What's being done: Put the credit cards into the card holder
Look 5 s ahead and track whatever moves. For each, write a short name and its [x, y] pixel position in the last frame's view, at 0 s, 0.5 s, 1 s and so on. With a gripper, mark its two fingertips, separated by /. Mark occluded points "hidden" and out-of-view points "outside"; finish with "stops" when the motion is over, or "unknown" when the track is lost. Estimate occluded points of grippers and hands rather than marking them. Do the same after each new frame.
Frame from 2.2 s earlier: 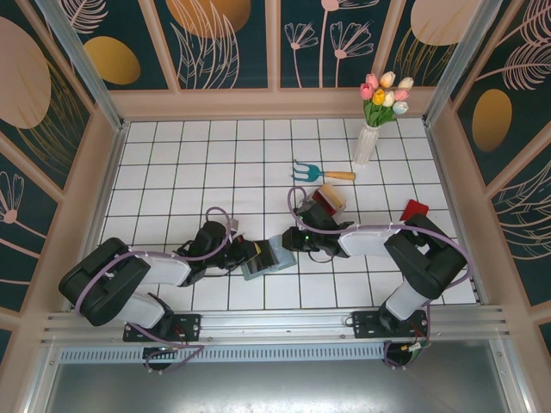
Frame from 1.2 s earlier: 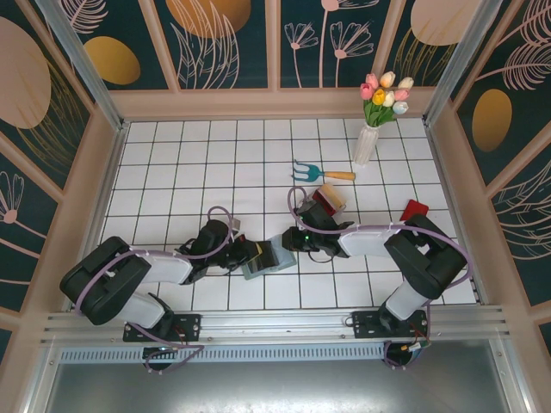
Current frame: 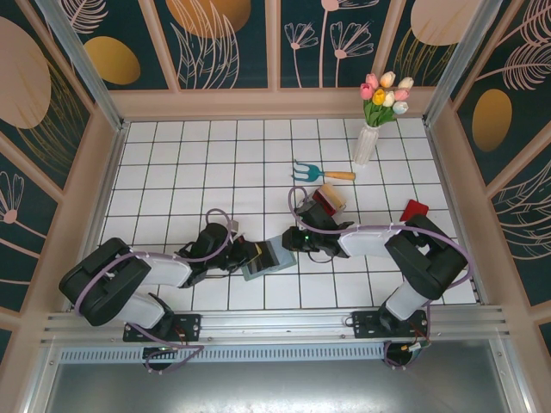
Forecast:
black credit card: [267, 255] [275, 252] [277, 253] [279, 252] [280, 252] stops
green card holder with clear sleeves: [269, 256] [269, 257] [269, 257] [271, 257] [272, 256] [273, 255] [274, 255] [275, 253] [278, 252] stops
robot's left gripper: [259, 252]/[260, 251] [268, 250]/[269, 250] [266, 253]/[272, 249] [272, 251]/[279, 248] [253, 244]/[267, 239] [238, 254]/[253, 247] [247, 251]/[261, 244] [251, 250]/[259, 247] [259, 244]/[265, 241] [261, 245]/[265, 243] [265, 243]/[265, 242]
robot's right gripper: [284, 242]/[289, 242] [284, 242]/[289, 242] [285, 242]/[291, 243] [288, 243]/[293, 244] [293, 243]/[301, 245] [289, 238]/[296, 239] [287, 249]/[290, 249] stops

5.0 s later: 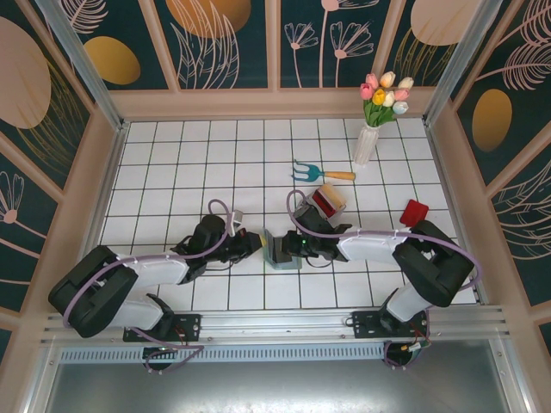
robot's left gripper: [265, 243]/[265, 242] [277, 242]/[277, 242] [266, 241]/[267, 241] [255, 250]/[255, 250] stops
robot's right gripper: [285, 246]/[289, 247] [285, 245]/[290, 245] [297, 236]/[305, 238] [294, 243]/[302, 245] [289, 245]/[294, 246] [279, 243]/[285, 244] [269, 242]/[275, 243] [275, 242]/[286, 243] [273, 237]/[299, 237] [274, 241]/[295, 241] [272, 244]/[297, 243]

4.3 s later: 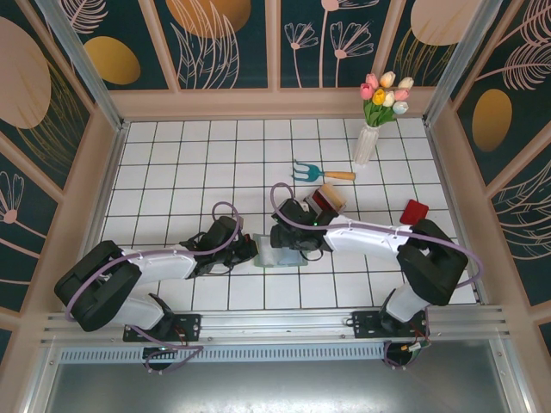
robot's right gripper: [278, 238]/[300, 238] [272, 243]/[295, 243] [273, 244]/[299, 244] [260, 243]/[282, 243] [255, 243]/[275, 244] [279, 235]/[292, 237] [277, 245]/[284, 246] [279, 238]/[291, 239] [277, 241]/[291, 243] [265, 242]/[275, 243] [285, 237]/[299, 239]

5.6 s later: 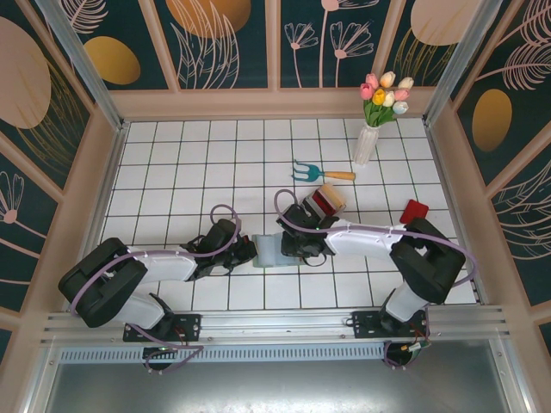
robot's left gripper: [256, 251]/[256, 250] [256, 251]/[256, 251] [256, 251]/[256, 251] [258, 251]/[258, 250] [265, 239]/[266, 239] [265, 241]/[265, 241] [265, 242]/[265, 242] [263, 243]/[264, 243] [260, 249]/[261, 249] [254, 252]/[257, 251] [246, 247]/[254, 243]
robot's right gripper: [287, 247]/[294, 248] [280, 243]/[290, 243] [266, 243]/[278, 243] [268, 243]/[284, 243] [284, 233]/[300, 236] [276, 234]/[282, 235] [280, 242]/[287, 243] [288, 242]/[304, 243] [272, 245]/[288, 247] [260, 237]/[276, 238] [282, 239]/[297, 241]

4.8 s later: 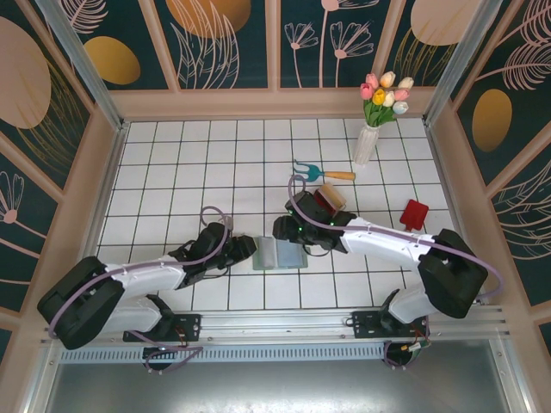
robot's left gripper: [247, 249]/[255, 245] [248, 253]/[253, 251] [253, 253]/[254, 252] [254, 253]/[255, 253] [254, 253]/[255, 253] [254, 253]/[255, 253] [249, 251]/[253, 249] [252, 231]/[261, 227] [269, 225]/[278, 221] stops
robot's right gripper: [278, 229]/[293, 232] [280, 245]/[295, 247] [263, 245]/[278, 246] [273, 235]/[289, 237] [281, 249]/[298, 250] [270, 247]/[282, 247] [251, 243]/[264, 243] [312, 193]/[327, 194] [308, 208]/[321, 204] [311, 210]/[322, 204] [314, 205]/[320, 203]

